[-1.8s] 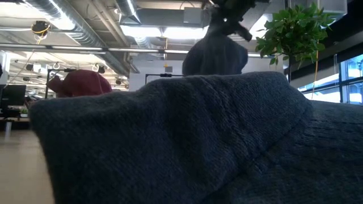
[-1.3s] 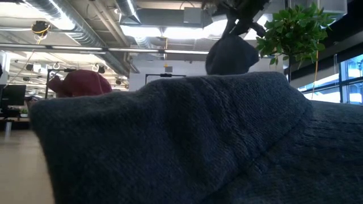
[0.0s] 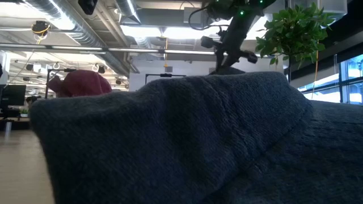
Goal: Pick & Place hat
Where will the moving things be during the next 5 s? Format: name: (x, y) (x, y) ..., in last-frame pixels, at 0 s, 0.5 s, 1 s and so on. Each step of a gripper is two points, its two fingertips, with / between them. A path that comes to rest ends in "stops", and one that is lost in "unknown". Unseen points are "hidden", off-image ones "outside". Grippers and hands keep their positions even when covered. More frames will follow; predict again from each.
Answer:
dark navy baseball cap: (236, 95) (242, 93) (244, 96) (244, 99) hidden hidden hidden hidden hidden hidden hidden
robot's left gripper: outside outside outside outside outside outside (114, 1)/outside (114, 1)/outside outside (85, 34)/(79, 17) outside
robot's right gripper: (216, 73)/(219, 73) (235, 69)/(237, 70) (231, 63)/(233, 64) (227, 74)/(230, 75) (240, 78)/(243, 78) (241, 76)/(244, 75) (239, 78)/(245, 75) (226, 62)/(239, 57) (186, 32)/(202, 36) outside/(148, 13) (158, 31)/(162, 52)

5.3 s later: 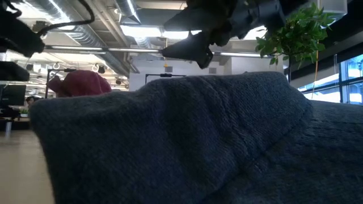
red baseball cap: hidden hidden hidden hidden (77, 63) (90, 36) (102, 27) (117, 38) (119, 53) (113, 70) (104, 84)
robot's left gripper: outside outside outside outside (28, 47)/(27, 45) outside outside (124, 6)/(124, 5) (133, 25)/(133, 24) (119, 43)/(120, 42) (118, 59)/(119, 58)
robot's right gripper: (163, 27)/(162, 52) (168, 29)/(166, 56) (167, 28)/(165, 54) (167, 28)/(165, 54) (171, 16)/(167, 45) outside/(178, 11) outside/(180, 4) outside/(178, 7) stops

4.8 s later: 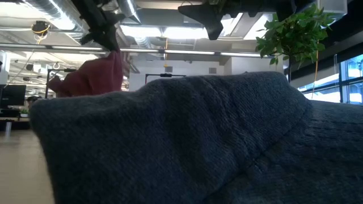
red baseball cap: (104, 82) (102, 87) (101, 93) (101, 97) (102, 98) stops
dark navy baseball cap: (203, 142) (203, 142) (203, 142) (203, 142) (203, 142) (203, 142) (203, 142) (203, 142) (204, 142) (206, 143) (211, 140)
robot's left gripper: (118, 52)/(118, 52) (110, 68)/(111, 68) (100, 67)/(101, 67) (97, 68)/(100, 68) (92, 66)/(99, 67) (113, 29)/(118, 22) outside outside outside outside outside
robot's right gripper: outside/(178, 9) outside/(179, 10) outside/(179, 12) outside/(179, 12) outside/(182, 22) (194, 1)/(187, 29) outside/(192, 12) outside (137, 46)/(117, 70) (156, 164)/(134, 152) (153, 160)/(149, 158)

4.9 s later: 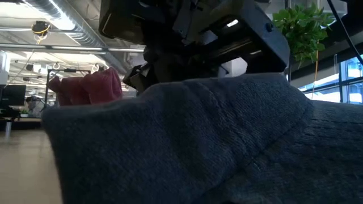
dark navy baseball cap: (207, 143) (226, 126) (191, 71) (195, 43) (214, 40) (213, 39) (223, 39) (222, 48) (217, 66) (214, 71) (217, 83)
robot's left gripper: outside outside outside outside outside (191, 32)/(196, 22) (210, 55)/(215, 49) (206, 58)/(211, 54) (196, 68)/(202, 66) (193, 63)/(198, 60) (195, 66)/(200, 63)
robot's right gripper: (153, 162)/(144, 159) (157, 96)/(157, 97) (183, 15)/(183, 16) (201, 10)/(202, 11) (216, 11)/(217, 12) (214, 12)/(215, 13) (212, 10)/(213, 11) (205, 29)/(205, 29) (205, 41)/(206, 41) (198, 46)/(198, 47) (201, 60)/(202, 61)

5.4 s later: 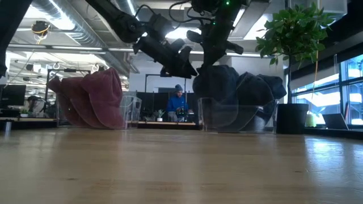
dark navy baseball cap: (216, 96) (217, 97) (218, 98) (218, 99) (219, 99) (221, 100) (226, 103) stops
robot's left gripper: (192, 76)/(197, 74) (178, 67)/(182, 64) (167, 41)/(170, 34) (168, 40)/(171, 31) (169, 33)/(171, 22) (169, 31)/(170, 20) (165, 22)/(164, 9) (144, 11)/outside outside (92, 7)/outside (101, 26)/(97, 13)
robot's right gripper: (204, 68)/(205, 68) (211, 72)/(212, 72) (206, 73)/(210, 74) (218, 64)/(224, 66) (231, 81)/(235, 82) (227, 83)/(227, 83) (232, 85)/(233, 85) (227, 80)/(237, 83) (220, 30)/(231, 36) (274, 1)/(273, 19) outside/(280, 18)

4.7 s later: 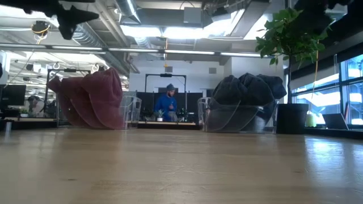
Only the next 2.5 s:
robot's left gripper: (98, 16)/(94, 3) (97, 26)/(93, 14) (99, 41)/(95, 29) (100, 55)/(97, 45) stops
robot's right gripper: (292, 12)/(286, 32) outside/(280, 26) (312, 4)/(290, 28) outside/(294, 21) (322, 13)/(299, 33) (315, 31)/(295, 49)

